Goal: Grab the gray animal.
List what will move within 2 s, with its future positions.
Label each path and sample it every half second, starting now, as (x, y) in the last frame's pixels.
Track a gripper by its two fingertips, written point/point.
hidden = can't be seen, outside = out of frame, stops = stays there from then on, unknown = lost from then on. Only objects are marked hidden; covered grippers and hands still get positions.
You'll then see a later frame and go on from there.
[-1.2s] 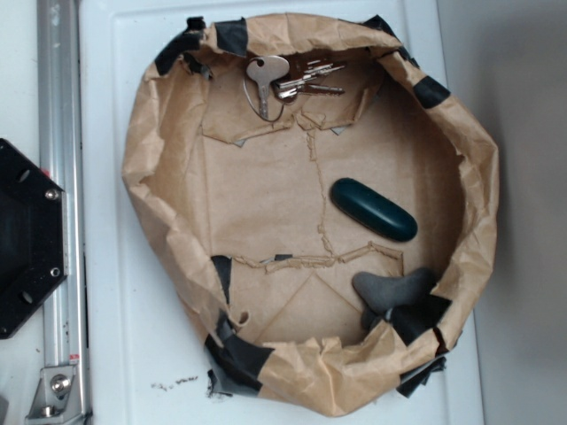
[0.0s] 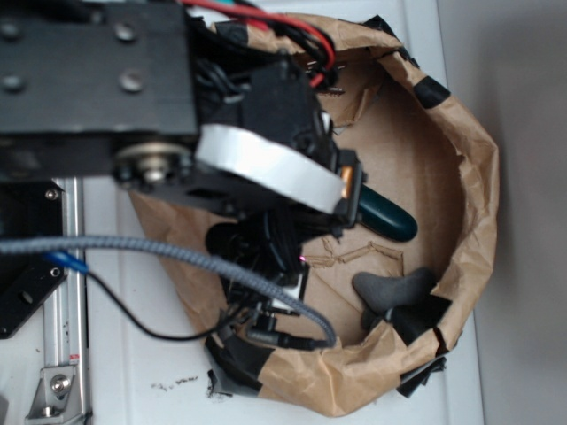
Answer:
robot's right gripper: (319, 174)/(301, 285) (379, 183)/(350, 270) (396, 250)/(357, 326) (404, 302)/(367, 371) (415, 303)/(393, 354)

